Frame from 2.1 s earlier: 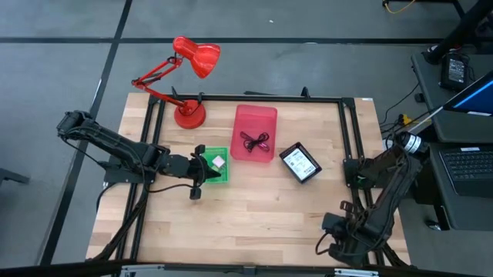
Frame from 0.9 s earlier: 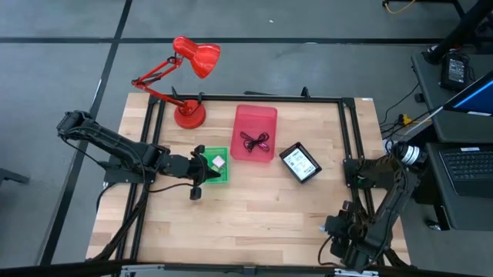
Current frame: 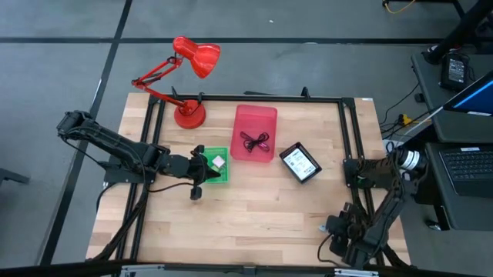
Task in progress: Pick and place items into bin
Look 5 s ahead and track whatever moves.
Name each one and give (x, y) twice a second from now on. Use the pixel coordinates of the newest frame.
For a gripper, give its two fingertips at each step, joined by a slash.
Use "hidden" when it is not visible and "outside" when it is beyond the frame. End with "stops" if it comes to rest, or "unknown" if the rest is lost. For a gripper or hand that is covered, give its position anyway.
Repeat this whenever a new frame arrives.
coiled white cable: (331, 230) (331, 229) (331, 226) (329, 223) (323, 217) (316, 209) (311, 200) (301, 191) (286, 181) (276, 165) (266, 148)
robot's right gripper: (334, 231)/(337, 220) (334, 231)/(337, 221) (335, 227)/(337, 222) (334, 223)/(334, 223) (325, 219)/(325, 219) (314, 210)/(314, 209) (310, 200)/(310, 200) (299, 189)/(299, 188) (285, 181)/(285, 180) (268, 171)/(268, 171) (260, 151)/(260, 151)

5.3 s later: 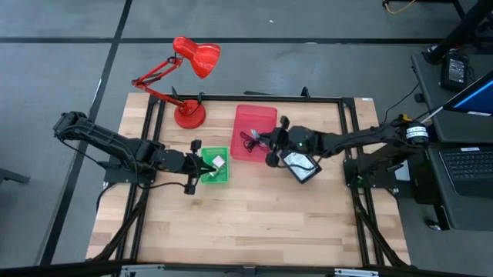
coiled white cable: (260, 137) (258, 135) (257, 132) (258, 128) (261, 124) stops
robot's left gripper: (216, 170)/(216, 170) (216, 170)/(216, 170) (216, 170)/(216, 170) (216, 170)/(216, 170) (219, 162)/(219, 162) (212, 154)/(212, 154) (199, 147)/(199, 148) (193, 145)/(193, 145) stops
robot's right gripper: (258, 138)/(258, 138) (255, 135)/(255, 135) (254, 132)/(254, 132) (255, 135)/(257, 131) (256, 128)/(256, 127) (266, 133)/(266, 133) (278, 127)/(278, 127) (281, 137)/(281, 137) (285, 138)/(285, 138) (287, 142)/(287, 142) (297, 147)/(297, 147)

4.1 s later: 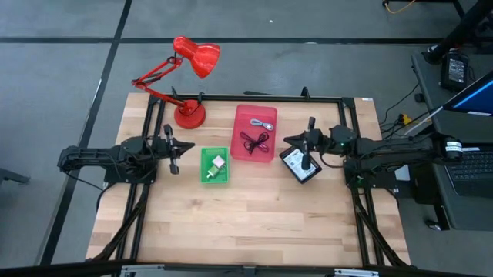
robot's right gripper: (285, 139)/(285, 139) (289, 142)/(289, 142) (297, 148)/(297, 148) (297, 149)/(297, 149) (297, 150)/(297, 150) (307, 166)/(307, 166) (317, 181)/(317, 181) stops

